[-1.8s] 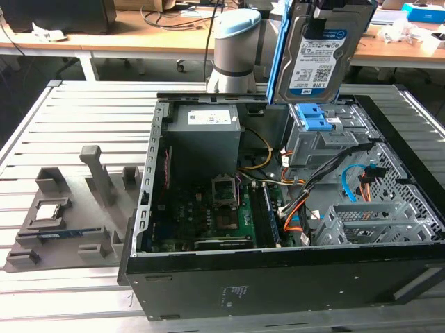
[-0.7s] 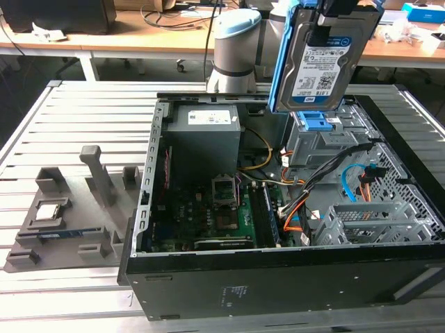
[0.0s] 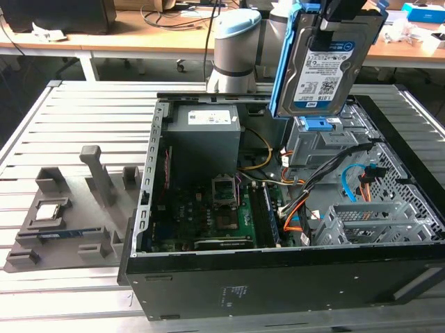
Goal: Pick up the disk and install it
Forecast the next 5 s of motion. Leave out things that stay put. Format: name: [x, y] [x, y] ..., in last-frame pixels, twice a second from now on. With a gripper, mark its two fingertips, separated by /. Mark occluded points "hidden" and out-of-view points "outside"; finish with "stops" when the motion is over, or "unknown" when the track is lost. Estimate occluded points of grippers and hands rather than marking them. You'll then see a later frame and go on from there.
hard disk in blue caddy: [325, 63] [327, 66] [328, 68] [329, 71] [330, 73] [331, 76] [332, 78] [334, 83] [332, 86] [326, 90] [321, 93]
gripper: [307, 43]/[314, 53] [308, 45]/[315, 55] [309, 48]/[317, 58] [310, 50]/[318, 61] [311, 53]/[319, 63] [313, 55]/[320, 66] [314, 58]/[322, 69] [316, 62]/[324, 73] [318, 66]/[326, 78] [309, 70]/[317, 83] [302, 72]/[310, 85]

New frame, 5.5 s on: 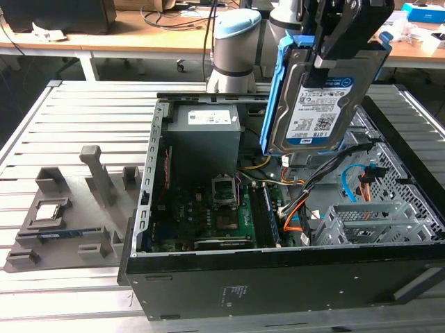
hard disk in blue caddy: [321, 97] [321, 99] [321, 102] [320, 105] [319, 107] [319, 109] [319, 110] [320, 114] [321, 119] [325, 128] [334, 132]
gripper: [303, 78]/[311, 91] [303, 81]/[311, 95] [302, 84]/[311, 97] [302, 86]/[310, 100] [302, 88]/[310, 102] [301, 90]/[309, 104] [301, 92]/[309, 106] [301, 94]/[309, 109] [303, 100]/[311, 115] [305, 107]/[314, 123] [308, 114]/[316, 129]

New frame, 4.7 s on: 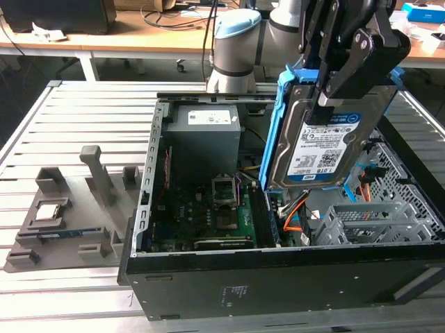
hard disk in blue caddy: [326, 131] [339, 133] [352, 135] [366, 136] [382, 136] [390, 143] [399, 150] [410, 157] stops
gripper: [306, 110]/[315, 125] [308, 115]/[315, 130] [318, 115]/[326, 131] [346, 113]/[355, 128] [364, 112]/[374, 127] [373, 115]/[384, 130] [383, 125]/[394, 141] [392, 130]/[405, 145] stops

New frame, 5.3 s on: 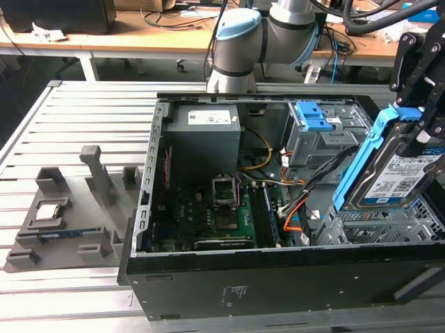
hard disk in blue caddy: [407, 161] [410, 163] [412, 165] [414, 167] [414, 170] [410, 174] [406, 179] [402, 183] [400, 185] [398, 188] [391, 195]
gripper: [393, 135]/[405, 150] [392, 140]/[405, 155] [394, 137]/[407, 152] [400, 138]/[413, 153] [401, 141]/[415, 156] [398, 146]/[411, 162] [394, 153]/[406, 168] [392, 155]/[405, 171] [391, 158]/[403, 173] [390, 160]/[402, 175] [388, 162]/[400, 177]

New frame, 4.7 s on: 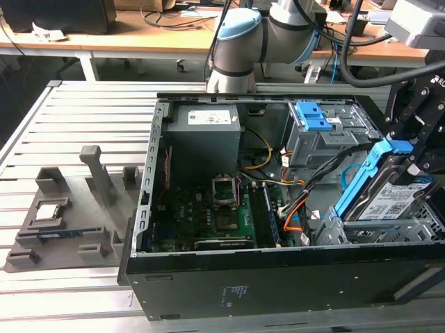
hard disk in blue caddy: [397, 189] [388, 200] [378, 211] [369, 222] [362, 231] stops
gripper: [389, 161]/[401, 176] [388, 163]/[400, 178] [387, 164]/[399, 180] [387, 164]/[398, 180] [385, 160]/[402, 183] [385, 161]/[402, 183] [389, 168]/[395, 176] [392, 172]/[393, 172] [392, 172]/[392, 172] [395, 171]/[396, 171] [402, 161]/[403, 162]

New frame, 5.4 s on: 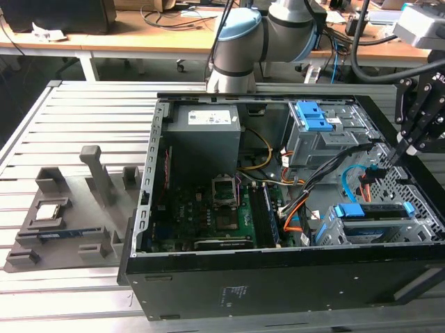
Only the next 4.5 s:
gripper: [401, 157]/[401, 157] [394, 159]/[394, 160] [388, 158]/[388, 158] [388, 160]/[388, 161] [385, 158]/[390, 164] [383, 159]/[391, 168] [379, 162]/[386, 171] [379, 164]/[386, 173] [381, 167]/[383, 170] [381, 167]/[383, 170]

